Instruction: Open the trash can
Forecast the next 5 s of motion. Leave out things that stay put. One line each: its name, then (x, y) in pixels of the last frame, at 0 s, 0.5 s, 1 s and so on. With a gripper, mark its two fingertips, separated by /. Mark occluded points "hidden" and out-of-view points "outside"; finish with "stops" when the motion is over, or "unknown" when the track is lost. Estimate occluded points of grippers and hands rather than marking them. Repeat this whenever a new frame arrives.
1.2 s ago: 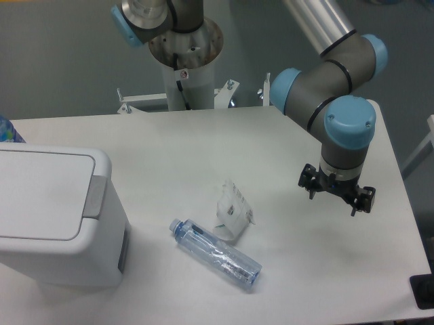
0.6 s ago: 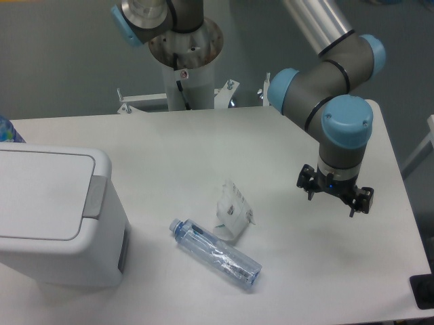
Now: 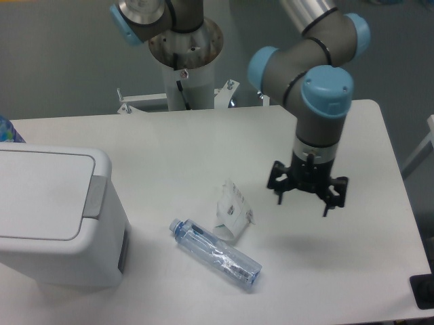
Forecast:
gripper: (328, 210)/(286, 199) (271, 219)/(226, 210) (235, 215)/(186, 206) (186, 214)/(134, 202) (160, 214)/(108, 201) (151, 215)/(99, 201) (151, 216)/(100, 202) (151, 216)/(100, 203) (150, 215)/(98, 201) (247, 216)/(195, 212) (304, 231)/(259, 229)

